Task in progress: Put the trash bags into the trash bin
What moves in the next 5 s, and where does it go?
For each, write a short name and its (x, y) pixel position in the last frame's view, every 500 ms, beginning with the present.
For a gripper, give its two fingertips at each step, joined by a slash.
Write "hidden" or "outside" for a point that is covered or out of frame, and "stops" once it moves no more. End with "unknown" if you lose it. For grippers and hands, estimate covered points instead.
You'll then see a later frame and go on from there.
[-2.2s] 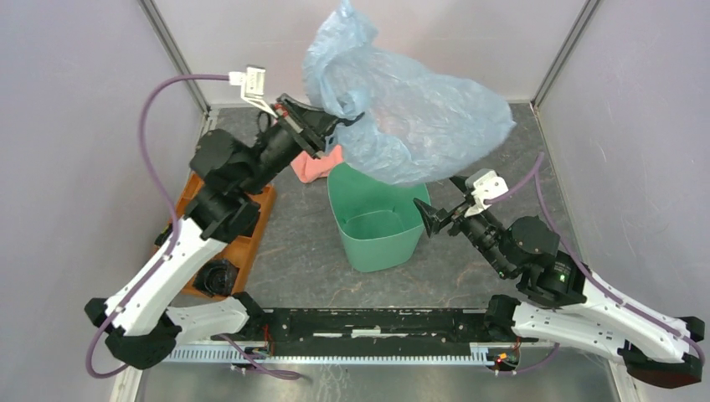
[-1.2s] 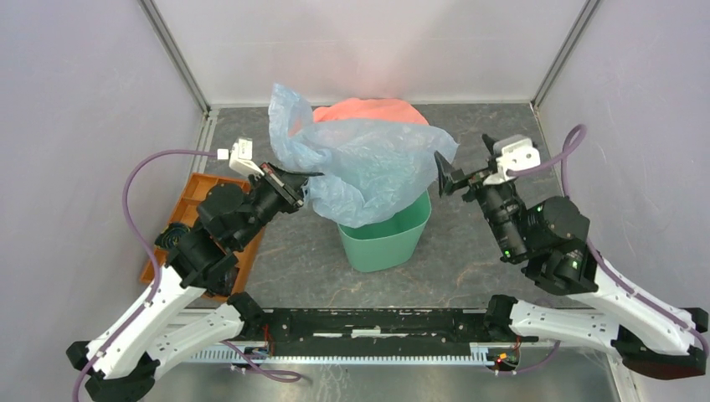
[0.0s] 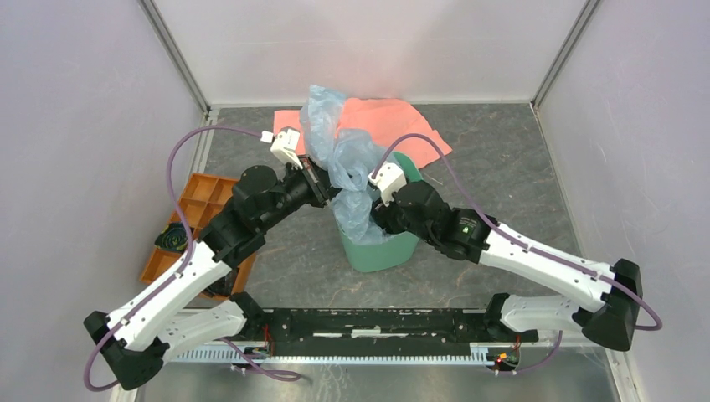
translucent blue trash bag: (352, 169) (354, 166) (353, 165) (355, 171) (358, 173) (359, 175) (359, 175) (358, 174) (358, 174) (361, 175) (375, 182)
robot's left gripper: (352, 177)/(352, 177) (358, 178)/(358, 178) (359, 178)/(359, 178) (360, 186)/(360, 186) (363, 184)/(363, 184) (365, 186)/(365, 186) (364, 186)/(364, 186) (361, 186)/(361, 186) (321, 179)/(342, 187) (313, 162)/(341, 162) (375, 188)/(381, 194)
robot's right gripper: (376, 215)/(393, 198) (387, 201)/(412, 171) (365, 201)/(376, 190) (370, 217)/(392, 185) (363, 214)/(383, 177) (348, 192)/(371, 156) (332, 193)/(353, 156) (338, 184)/(362, 150) (365, 178)/(365, 178) (387, 202)/(387, 202) (406, 193)/(406, 193)

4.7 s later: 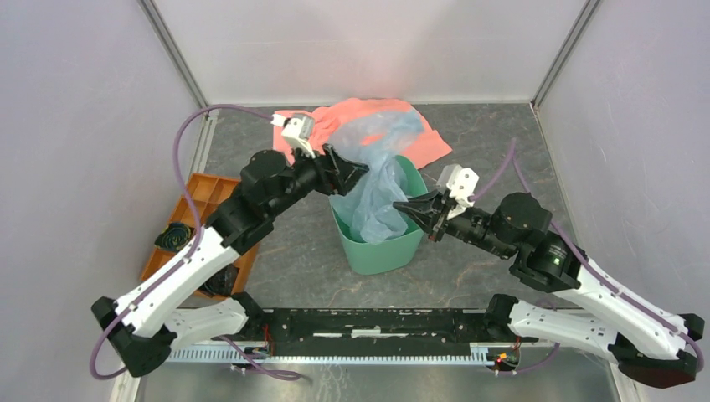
translucent blue trash bag: (373, 175) (376, 187) (377, 194) (376, 191) (372, 196) (373, 198) (380, 203) (376, 205) (378, 207) stops
robot's left gripper: (347, 161)/(366, 166) (373, 208)/(378, 212) (369, 202)/(378, 205) (357, 191)/(377, 202) (364, 143)/(391, 153) (400, 134)/(417, 141) (361, 160)/(361, 160) (317, 207)/(317, 207) (295, 225)/(295, 225) (322, 234)/(322, 234) (321, 211)/(321, 211)
robot's right gripper: (394, 201)/(394, 201) (404, 186)/(404, 186) (390, 198)/(390, 198) (404, 196)/(404, 196) (399, 201)/(399, 201) (401, 202)/(401, 202) (432, 195)/(432, 195) (445, 195)/(445, 195) (460, 206)/(460, 206) (435, 223)/(437, 223) (451, 206)/(470, 203)

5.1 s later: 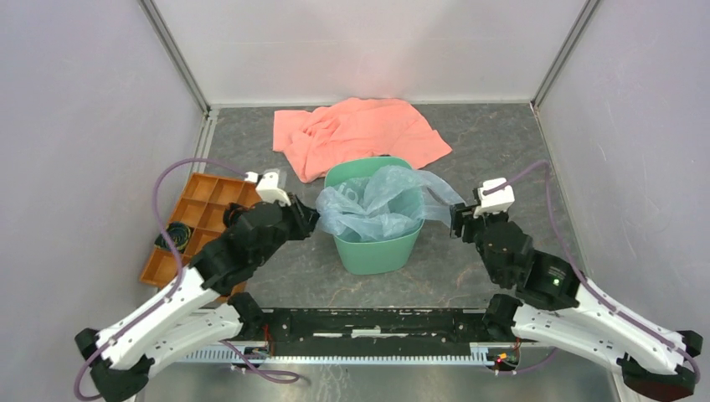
translucent blue trash bag: (383, 204) (380, 205) (376, 205) (372, 204) (373, 217) (377, 219) (381, 212) stops
robot's left gripper: (313, 211)/(318, 211) (270, 207)/(294, 217) (307, 219)/(331, 227) (296, 217)/(318, 222) (299, 226)/(322, 229) (301, 228)/(311, 229) (307, 229)/(307, 229) (308, 231)/(308, 231) (303, 235)/(303, 235) (292, 249)/(292, 249) (266, 238)/(266, 238)
robot's right gripper: (450, 206)/(477, 200) (420, 226)/(445, 196) (378, 229)/(390, 207) (377, 234)/(377, 234) (383, 270)/(384, 268) (403, 275)/(414, 239) (446, 241)/(475, 226) (444, 223)/(472, 217) (449, 211)/(449, 211) (477, 226)/(477, 226) (503, 210)/(503, 210)

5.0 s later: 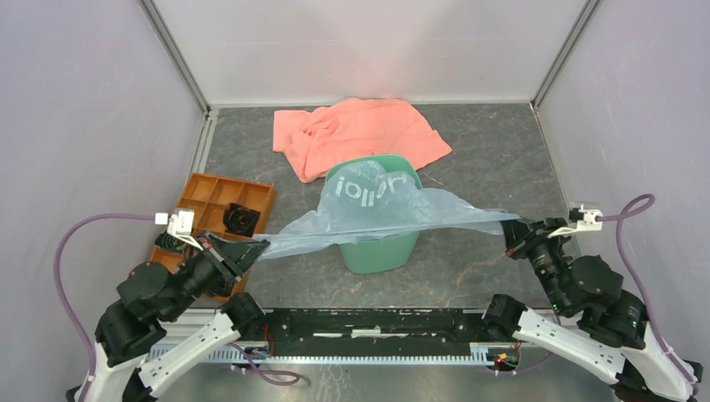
robot's left gripper: (267, 238)/(267, 238) (269, 236)/(269, 236) (285, 242)/(302, 240) (305, 242)/(308, 241) (316, 255)/(316, 255) (324, 274)/(324, 274) (314, 271)/(314, 271) (305, 262)/(305, 262) (310, 242)/(311, 241) (276, 244)/(292, 235) (280, 225)/(307, 227)
robot's right gripper: (502, 211)/(502, 211) (498, 209)/(502, 209) (444, 217)/(474, 215) (451, 213)/(460, 213) (460, 214)/(460, 214) (469, 227)/(469, 227) (478, 233)/(478, 233) (466, 238)/(466, 238) (437, 225)/(456, 222) (445, 229)/(477, 213) (419, 217)/(448, 189)

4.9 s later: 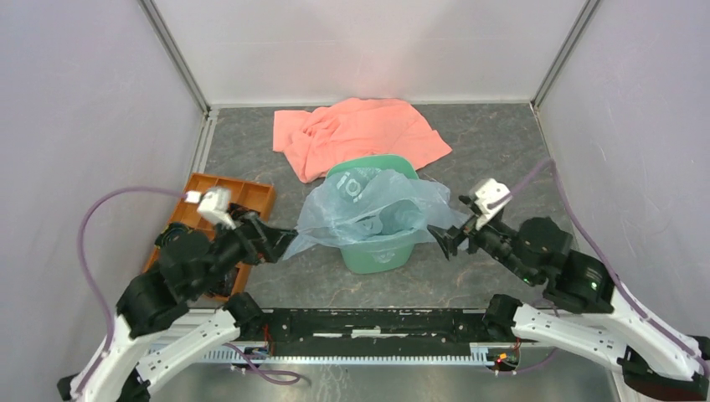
robot's left gripper: (271, 229)/(296, 230) (289, 221)/(310, 224) (305, 211)/(310, 212) (312, 212)/(312, 212) (315, 191)/(315, 191) (308, 181)/(308, 181) (318, 191)/(318, 191) (307, 206)/(314, 205) (304, 224)/(317, 221) (325, 242)/(325, 242) (337, 251)/(337, 251)
robot's right gripper: (427, 224)/(457, 196) (418, 189)/(444, 172) (425, 166)/(429, 163) (428, 152)/(428, 152) (423, 153)/(423, 153) (408, 155)/(408, 155) (409, 174)/(409, 174) (421, 185)/(436, 177) (441, 198)/(461, 190) (429, 226)/(429, 226) (424, 235)/(427, 234)

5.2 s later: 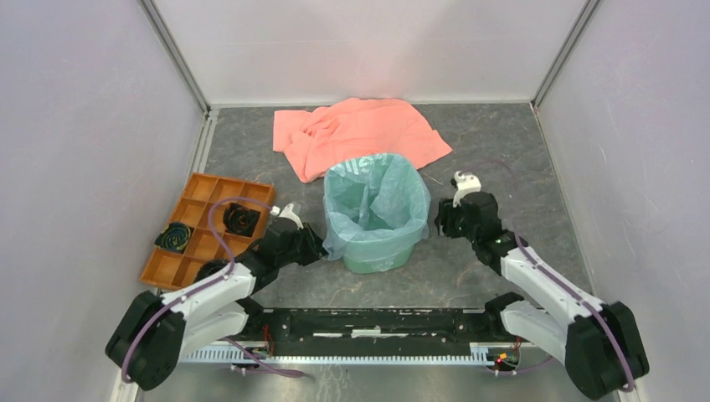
translucent blue trash bag: (376, 209) (375, 210) (375, 211) (376, 210) (374, 211) (377, 210) (381, 212) (425, 211) (506, 218) (550, 232) (554, 237)
green trash bin: (375, 215) (375, 215) (375, 215) (377, 213) (376, 215) (379, 214) (383, 217) (424, 216) (500, 221) (542, 234) (547, 239)
robot's left gripper: (329, 249)/(332, 248) (322, 251)/(330, 248) (322, 251)/(330, 247) (321, 251)/(332, 246) (323, 249)/(335, 243) (321, 246)/(335, 240) (309, 247)/(327, 239) (294, 232)/(314, 222) (287, 219)/(308, 211) stops
robot's right gripper: (436, 220)/(451, 217) (404, 157)/(430, 142) (375, 183)/(385, 174) (358, 206)/(377, 185) (355, 226)/(376, 202) (370, 206)/(393, 187) (358, 215)/(380, 195) (411, 214)/(438, 200) (506, 218)/(539, 231) (548, 238)/(576, 259) (559, 210)/(593, 233)

